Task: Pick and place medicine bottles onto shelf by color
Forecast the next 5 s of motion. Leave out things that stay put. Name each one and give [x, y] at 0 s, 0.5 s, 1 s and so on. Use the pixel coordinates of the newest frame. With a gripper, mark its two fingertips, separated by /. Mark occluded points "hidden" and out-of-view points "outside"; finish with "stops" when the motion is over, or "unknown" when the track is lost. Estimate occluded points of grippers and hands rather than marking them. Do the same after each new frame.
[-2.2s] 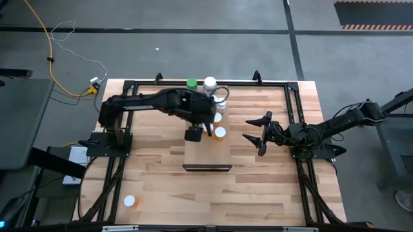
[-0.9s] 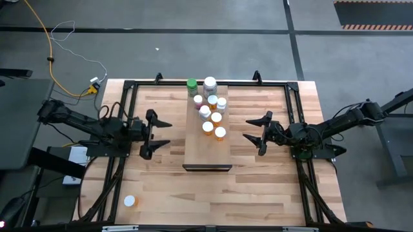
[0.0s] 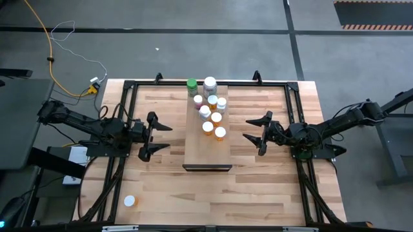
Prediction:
robot's left gripper: [172, 130]/[170, 145] [172, 134]/[168, 149] [170, 153]/[163, 169] [147, 182]/[142, 197] [131, 197]/[129, 212] [131, 195]/[129, 210] stops

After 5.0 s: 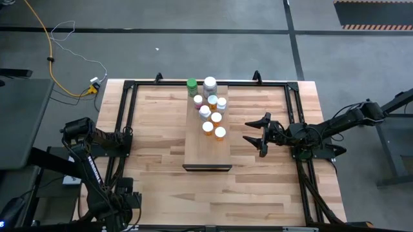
amber pill bottle with white cap: hidden hidden hidden [153, 177] [180, 146] hidden hidden hidden [199, 134] stops
robot's left gripper: [131, 196]/[129, 209] [132, 197]/[131, 207] [136, 194]/[134, 204] [145, 178]/[144, 189] [176, 134]/[176, 144] [197, 128]/[196, 137] [198, 127]/[196, 137] [199, 126]/[197, 137] [196, 124]/[194, 137] [194, 112]/[195, 126] [170, 122]/[170, 133]

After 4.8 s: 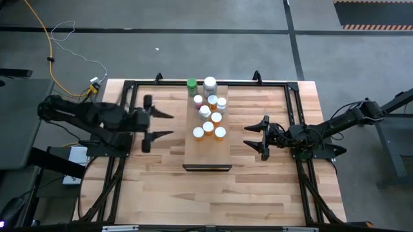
robot's left gripper: [175, 116]/[175, 129] [168, 128]/[168, 130] [166, 130]/[166, 130] [164, 132]/[164, 132] [165, 133]/[165, 133] [165, 133]/[165, 133] [164, 133]/[164, 133] [162, 139]/[162, 139] stops
robot's right gripper: [243, 141]/[244, 129] [244, 138]/[245, 126] [245, 136]/[246, 125] [258, 131]/[259, 130] stops

